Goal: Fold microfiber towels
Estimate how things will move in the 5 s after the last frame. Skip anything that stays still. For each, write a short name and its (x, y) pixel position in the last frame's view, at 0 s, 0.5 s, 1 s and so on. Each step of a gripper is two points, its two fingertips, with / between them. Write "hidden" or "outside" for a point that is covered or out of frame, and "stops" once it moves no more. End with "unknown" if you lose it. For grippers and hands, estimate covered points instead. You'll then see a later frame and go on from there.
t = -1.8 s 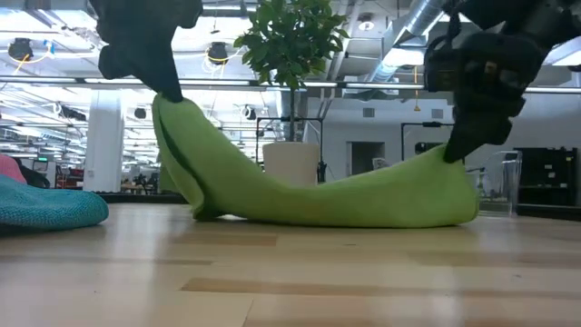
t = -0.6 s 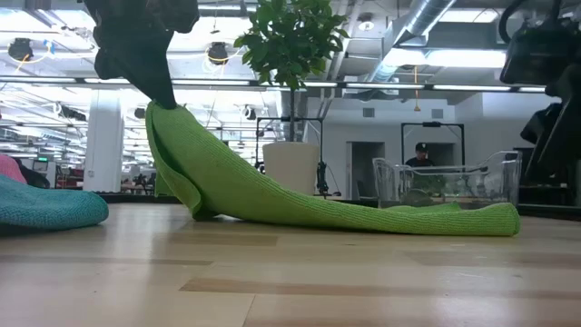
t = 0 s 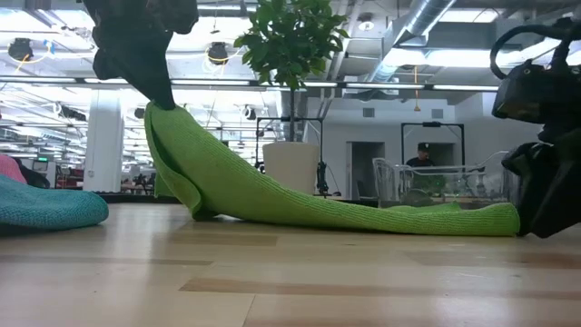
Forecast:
green microfiber towel: (313, 197) (311, 197) (320, 181) (329, 164) (332, 177) (322, 206) (320, 213) (320, 213) (319, 213) (314, 210) (312, 211)
robot's left gripper: (170, 109)/(170, 109) (171, 109)/(171, 109) (175, 98)/(175, 98) (224, 65)/(224, 65) (223, 109)/(223, 109) (152, 174)/(152, 174) stops
robot's right gripper: (538, 244)/(516, 240) (498, 238)/(489, 235) (482, 161)/(482, 161) (442, 99)/(442, 99) (441, 111)/(441, 111) (486, 168)/(480, 174) (487, 178)/(483, 185) (458, 201)/(460, 204) (457, 217)/(457, 218) (409, 166)/(409, 167) (419, 200)/(420, 201)

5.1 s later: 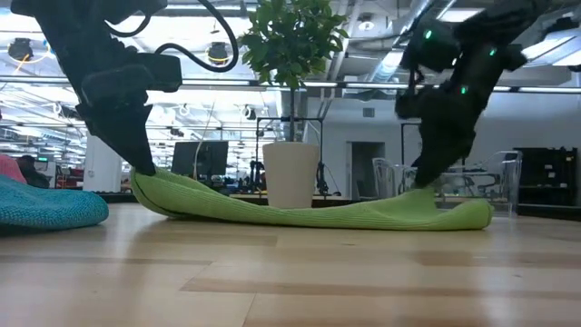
green microfiber towel: (311, 212) (311, 212) (311, 212) (311, 212) (313, 213) (328, 183) (335, 173) (339, 168) (341, 166) (336, 188) (340, 210)
robot's left gripper: (150, 175)/(150, 175) (150, 175)/(150, 175) (150, 175)/(150, 175) (150, 175)/(150, 175) (150, 175)/(150, 175) (198, 107)/(198, 107) (241, 66)/(241, 66) (220, 131)/(220, 131) (221, 129)/(221, 129) (139, 191)/(139, 191) (123, 196)/(121, 196)
robot's right gripper: (417, 183)/(419, 186) (475, 153)/(456, 160) (487, 198)/(458, 189) (491, 241)/(462, 226) (480, 240)/(479, 239) (477, 161)/(477, 161) (460, 103)/(460, 103) (443, 129)/(443, 129) (449, 126)/(449, 126) (479, 140)/(479, 140) (547, 195)/(543, 196)

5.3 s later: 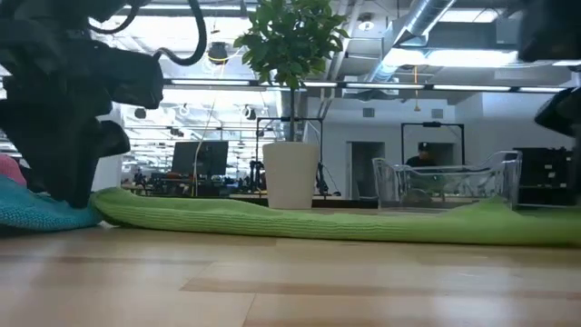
green microfiber towel: (343, 223) (343, 223) (344, 223) (346, 223) (341, 220) (306, 218) (301, 216) (287, 218) (273, 219) (268, 219) (268, 219)
robot's left gripper: (78, 205)/(63, 199) (229, 85)/(232, 70) (268, 176)/(274, 166) (261, 203)/(266, 193) (261, 202)/(267, 192) (261, 202)/(267, 193) (260, 204)/(266, 195) (258, 207)/(264, 199) (255, 210)/(262, 202) (254, 207)/(262, 197) (285, 106)/(288, 93)
robot's right gripper: outside outside/(579, 173) outside/(554, 196) outside (511, 173)/(508, 173) (409, 175)/(406, 174) (389, 160)/(386, 159) (338, 179)/(333, 177) (304, 189)/(299, 186) (285, 173)/(275, 167) (396, 95)/(378, 101)

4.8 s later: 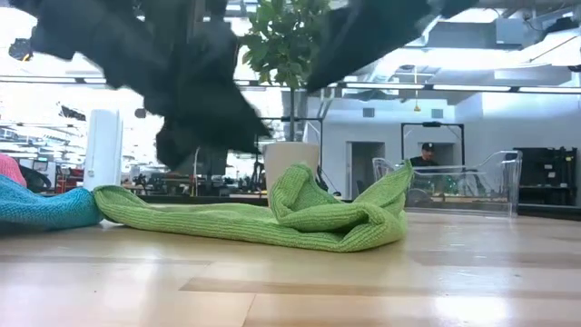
green microfiber towel: (268, 219) (268, 219) (266, 219) (259, 219) (255, 223) stops
robot's left gripper: (265, 154)/(271, 140) (311, 88)/(312, 83) (303, 97)/(303, 96) (298, 99)/(298, 99) (283, 104)/(283, 104) (277, 171)/(277, 171) (278, 187)/(278, 187) (262, 219)/(262, 219) (255, 224)/(255, 224) stops
robot's right gripper: (322, 87)/(307, 94) (443, 133)/(425, 138) (426, 203)/(411, 201) (339, 166)/(335, 165) (346, 160)/(340, 163) (375, 225)/(362, 224) (347, 168)/(341, 171) (325, 190)/(325, 188) (330, 206)/(331, 202) (313, 194)/(315, 192) (327, 197)/(326, 196)

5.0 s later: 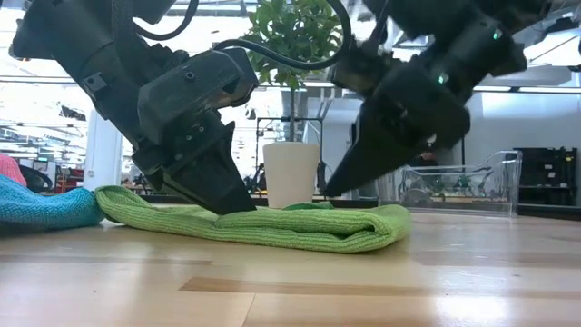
robot's left gripper: (255, 225)/(255, 225) (254, 225)/(254, 225) (259, 224)/(259, 224) (277, 214)/(277, 214) (280, 187)/(280, 187) (281, 141)/(281, 141) (261, 222)/(261, 222) (262, 221)/(262, 221) (282, 156)/(282, 156) (255, 148)/(255, 148) (228, 177)/(228, 177)
robot's right gripper: (327, 197)/(326, 196) (309, 202)/(312, 200) (328, 113)/(331, 119) (392, 178)/(386, 183) (393, 241)/(390, 242) (386, 239)/(383, 239) (382, 202)/(378, 204) (370, 246)/(365, 242) (368, 231)/(363, 227) (356, 196)/(353, 199) (343, 132)/(342, 140)

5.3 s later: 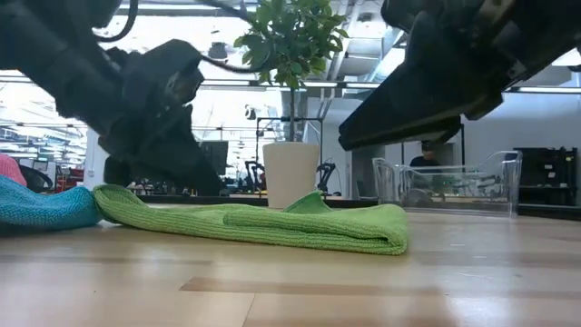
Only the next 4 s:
green microfiber towel: (254, 224) (254, 224) (254, 224) (254, 224) (257, 225) (318, 223) (379, 220) stops
robot's left gripper: (220, 190)/(220, 190) (213, 198)/(213, 198) (205, 207)/(205, 207) (210, 210)/(210, 210) (229, 187)/(229, 186) (274, 101)/(274, 101) (306, 91)/(306, 91) (403, 149)/(403, 149) (391, 224)/(391, 224)
robot's right gripper: (342, 139)/(342, 148) (352, 166)/(353, 172) (342, 155)/(345, 164) (337, 171)/(341, 178) (347, 233)/(352, 237) (423, 228)/(425, 230) (446, 147)/(444, 156) (495, 229)/(494, 235) (494, 216)/(493, 224)

